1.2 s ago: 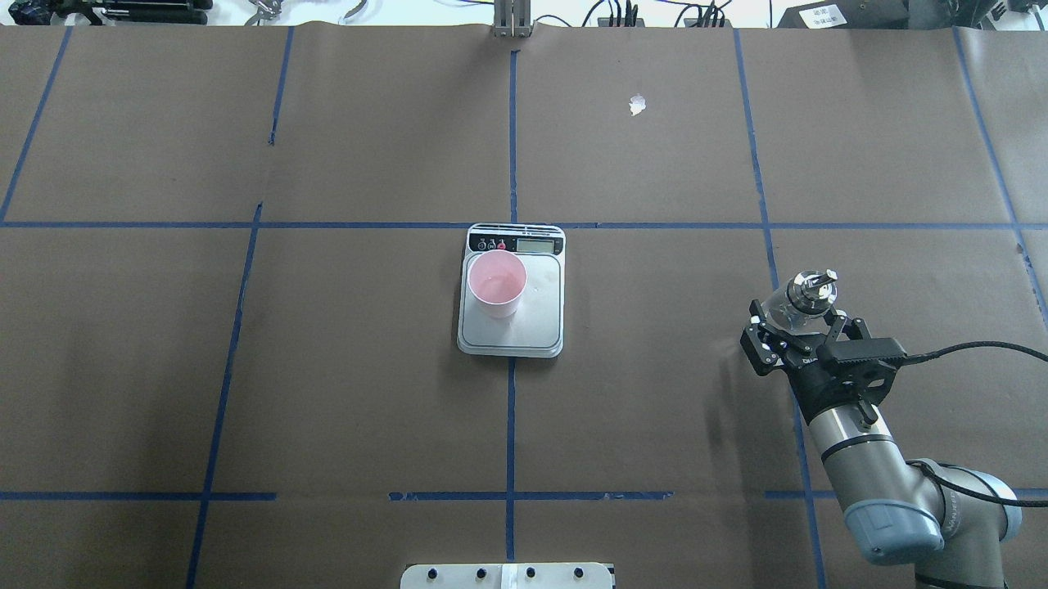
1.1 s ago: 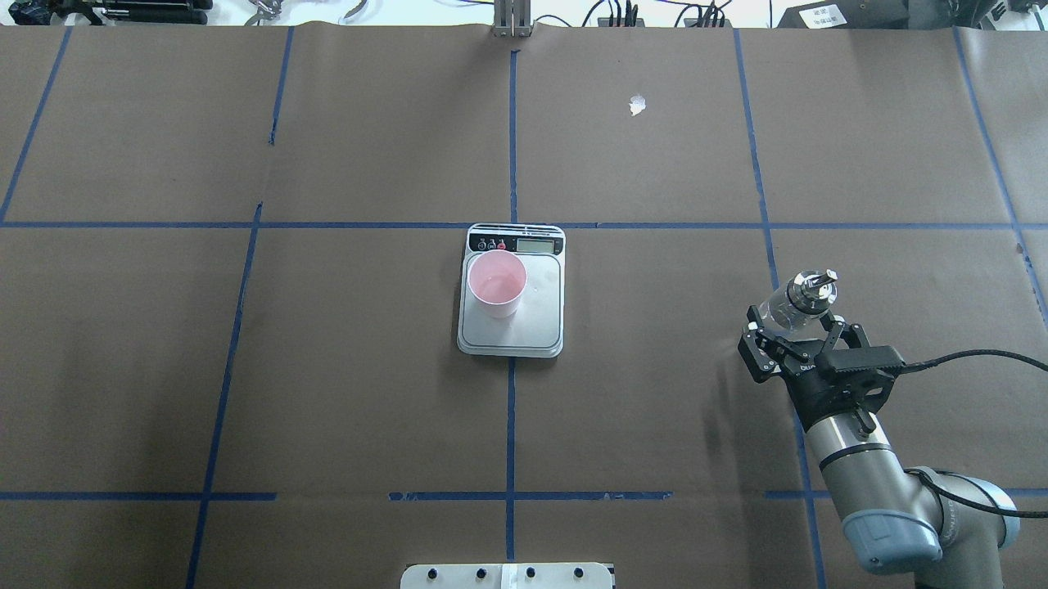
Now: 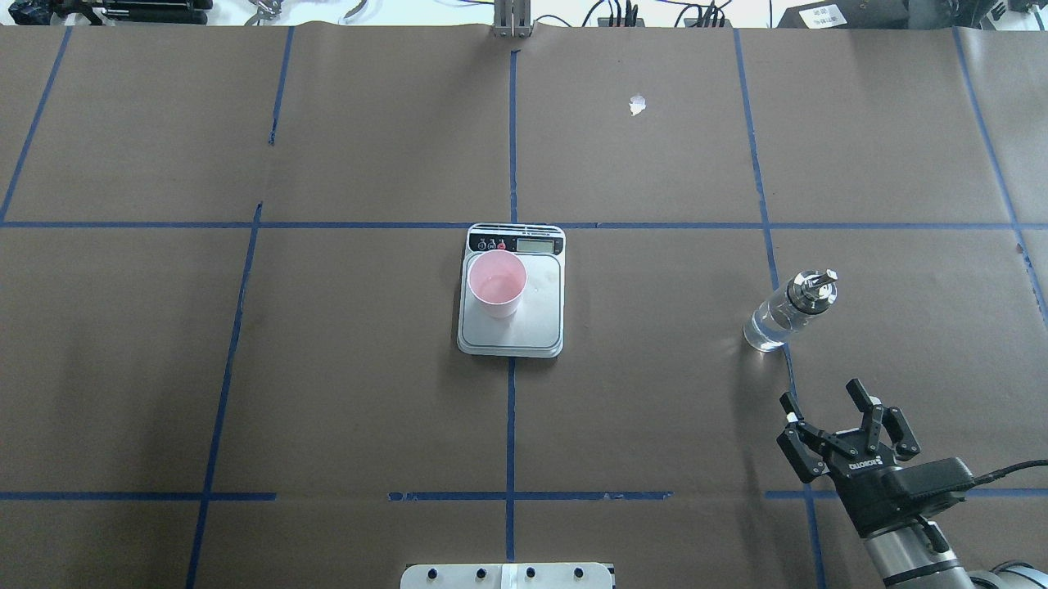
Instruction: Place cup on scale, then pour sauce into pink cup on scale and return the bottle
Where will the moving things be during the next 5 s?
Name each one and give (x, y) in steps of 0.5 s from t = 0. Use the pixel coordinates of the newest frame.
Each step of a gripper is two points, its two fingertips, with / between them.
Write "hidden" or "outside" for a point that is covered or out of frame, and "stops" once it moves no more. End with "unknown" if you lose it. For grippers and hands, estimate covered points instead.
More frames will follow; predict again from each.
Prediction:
black two-finger robot gripper: (786, 399)/(855, 384) (858, 367)/(923, 355) (877, 316)/(941, 305) (897, 274)/(960, 262) (944, 240)/(1006, 225) outside outside outside outside outside outside

